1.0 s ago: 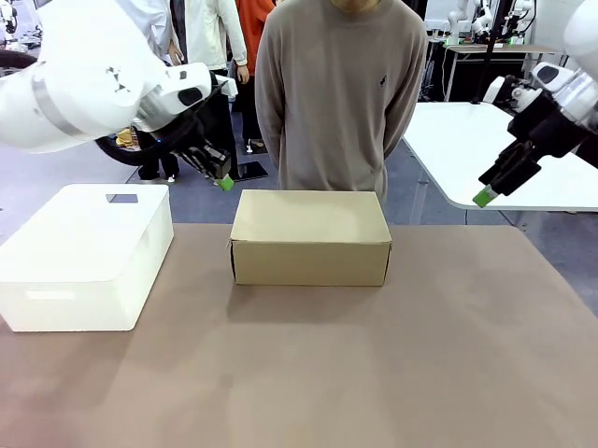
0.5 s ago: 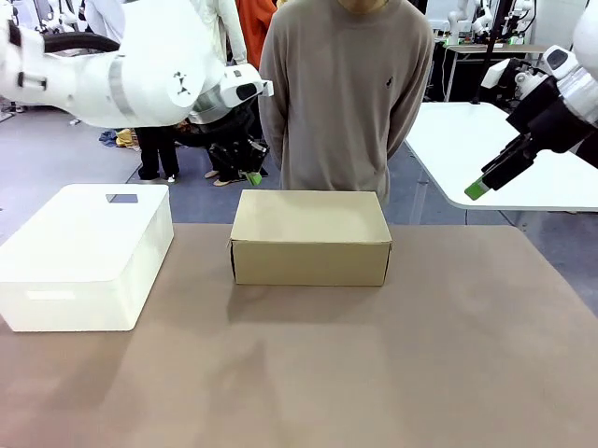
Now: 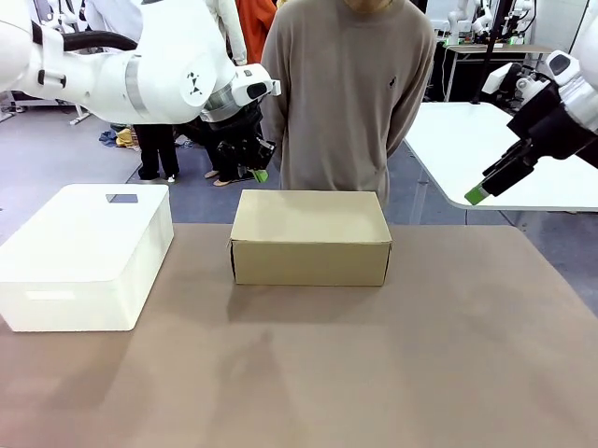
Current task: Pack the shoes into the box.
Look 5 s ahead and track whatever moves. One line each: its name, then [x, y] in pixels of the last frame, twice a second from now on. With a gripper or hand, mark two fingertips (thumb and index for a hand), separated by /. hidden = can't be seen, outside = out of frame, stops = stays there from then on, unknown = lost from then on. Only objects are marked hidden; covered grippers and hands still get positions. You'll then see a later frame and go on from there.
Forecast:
robot's left gripper: [265, 179]/[265, 179] [271, 184]/[271, 184] [294, 189]/[294, 189] [302, 195]/[302, 195] [309, 204]/[309, 204] [308, 199]/[308, 199] [297, 182]/[297, 182] [299, 184]/[299, 184] [301, 182]/[301, 182] [312, 173]/[305, 172] [308, 182]/[281, 174]

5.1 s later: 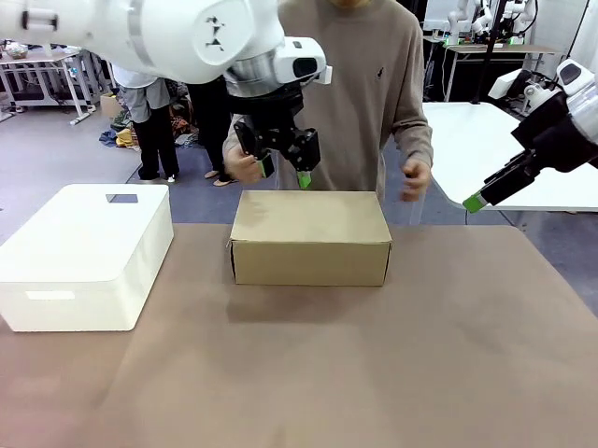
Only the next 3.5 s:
brown cardboard shoe box: [310, 238] [311, 237] [393, 180] [435, 167] [477, 154] stops
hand on the left: [254, 159]/[258, 168] [236, 208]/[231, 234] [320, 160]/[329, 193] [410, 154]/[415, 182] [500, 149]/[501, 170] [467, 153]/[470, 164] [422, 141]/[426, 153] [401, 167]/[405, 179]
hand on the right: [405, 171]/[405, 182] [380, 207]/[389, 231] [436, 138]/[446, 147] [439, 128]/[453, 131] [442, 119]/[461, 115] [406, 133]/[404, 140] outside outside
robot's left gripper: [306, 183]/[275, 174] [268, 194]/[233, 179] [238, 211]/[206, 193] stops

